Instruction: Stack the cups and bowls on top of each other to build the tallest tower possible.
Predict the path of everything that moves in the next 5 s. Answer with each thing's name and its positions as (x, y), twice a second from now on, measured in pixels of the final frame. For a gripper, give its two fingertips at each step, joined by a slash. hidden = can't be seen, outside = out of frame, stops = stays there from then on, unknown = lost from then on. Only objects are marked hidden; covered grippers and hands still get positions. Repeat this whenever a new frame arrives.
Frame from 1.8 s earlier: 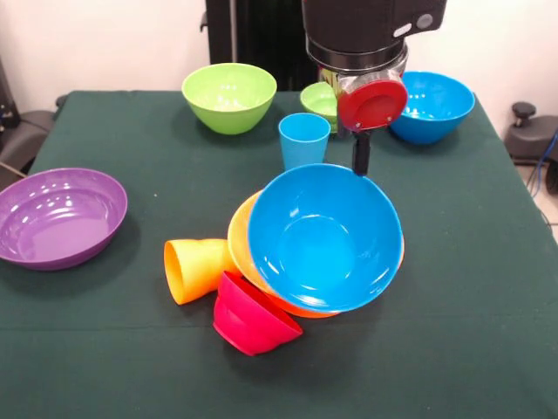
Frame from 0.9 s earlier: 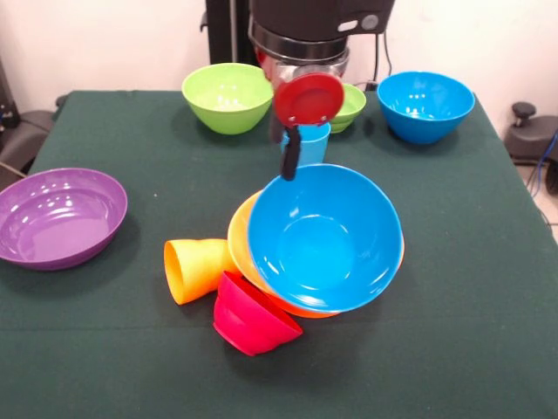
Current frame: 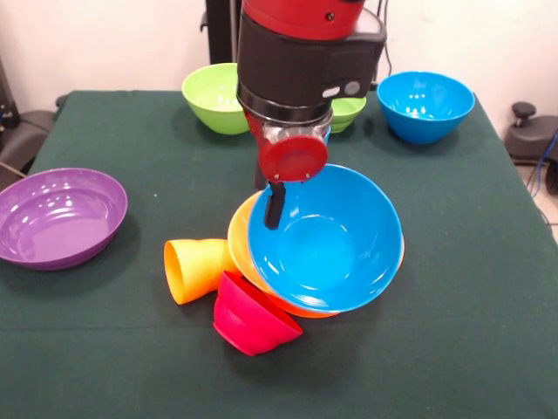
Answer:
large blue bowl: (325, 237) (325, 237) (325, 237) (325, 237) (325, 237) (325, 237) (325, 237) (325, 237) (299, 226) (283, 209) (278, 209)
gripper: (263, 223)/(255, 194) (263, 224)/(256, 195) (268, 201)/(261, 173) (275, 199)/(267, 172) (286, 216)/(276, 189) (295, 219)/(284, 193) (298, 229)/(288, 203) (289, 260)/(279, 234) (291, 263)/(282, 237) (296, 248)/(287, 223) (308, 233)/(299, 209)

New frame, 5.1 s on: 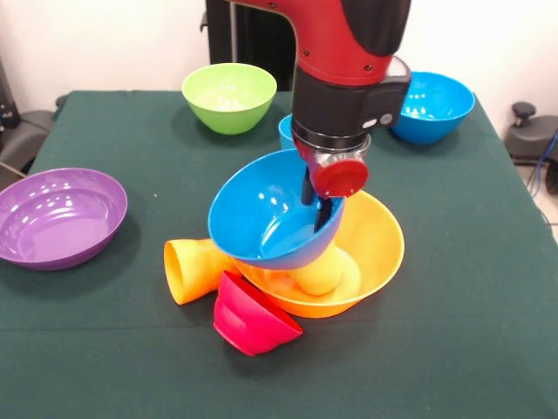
large blue bowl: (277, 209) (308, 206) (327, 204) stops
yellow cup: (305, 259) (317, 260) (324, 260) stops
gripper: (314, 232)/(304, 207) (338, 230)/(326, 206) (365, 230)/(350, 207) (367, 217)/(352, 193) (364, 115)/(350, 91) (363, 8)/outside outside outside outside (295, 7)/outside (283, 31)/(278, 17)

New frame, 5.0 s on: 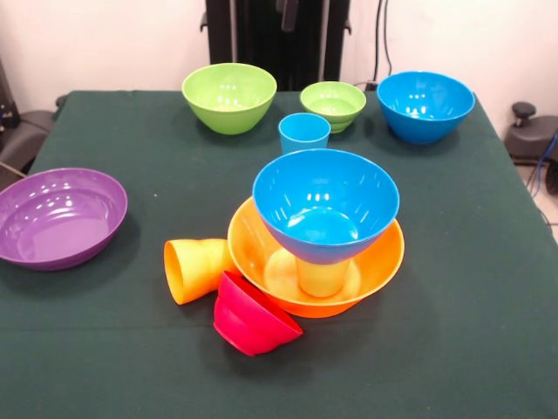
gripper: (283, 31)/(278, 17) (277, 58)/(272, 43) (286, 76)/(279, 61) (284, 92)/(278, 76) (285, 110)/(278, 93) (292, 121)/(284, 104) (293, 126)/(285, 109) (293, 127)/(285, 110) (294, 131)/(285, 115) (296, 141)/(287, 124) (296, 147)/(287, 130)

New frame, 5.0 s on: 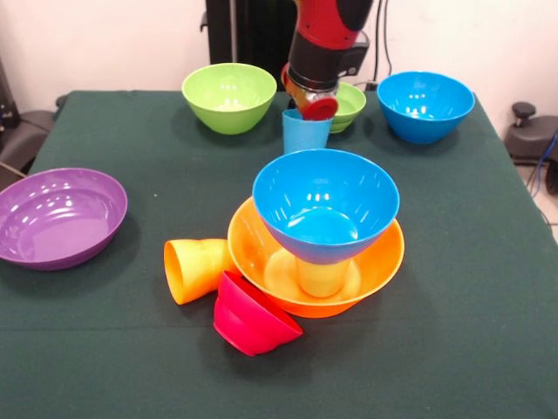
light blue cup: (306, 140) (307, 141) (308, 146) (304, 147) (302, 134) (312, 112) (334, 58) (346, 16) (342, 23) (344, 47) (350, 94)
gripper: (296, 147)/(287, 130) (295, 150)/(290, 141) (292, 148)/(292, 148) (288, 147)/(288, 147) (286, 135)/(286, 135) (292, 118)/(292, 118) (317, 63)/(317, 63) (330, 15)/(330, 15) (320, 32)/(320, 32) (319, 68)/(319, 68) (320, 106)/(320, 106)

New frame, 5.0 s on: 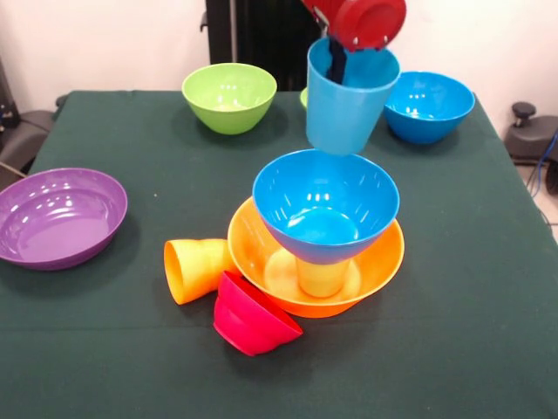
light blue cup: (350, 94) (345, 139) (343, 147) (328, 150) (315, 158) (316, 168) (320, 185) (325, 198) (336, 201) (335, 202) (333, 205)
gripper: (319, 118)/(319, 118) (314, 158)/(314, 158) (316, 149)/(316, 149) (298, 158)/(298, 158) (288, 165)/(288, 165) (294, 177)/(294, 177) (298, 193)/(298, 193) (306, 203)/(306, 203) (313, 203)/(313, 203) (309, 206)/(309, 206) (308, 213)/(308, 213)

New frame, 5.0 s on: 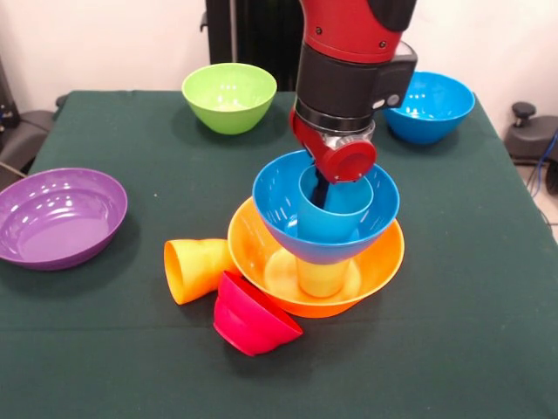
light blue cup: (333, 205) (334, 210) (334, 209) (335, 210) (334, 209) (334, 209) (330, 208) (327, 204) (328, 201) (316, 195) (314, 203)
gripper: (308, 211)/(308, 211) (308, 217)/(308, 217) (312, 217)/(312, 217) (312, 218)/(312, 218) (311, 218)/(311, 218) (311, 218)/(311, 218) (312, 219)/(310, 217) (317, 229)/(303, 207) (313, 223)/(299, 202) (311, 203)/(298, 182) (306, 189)/(293, 169)

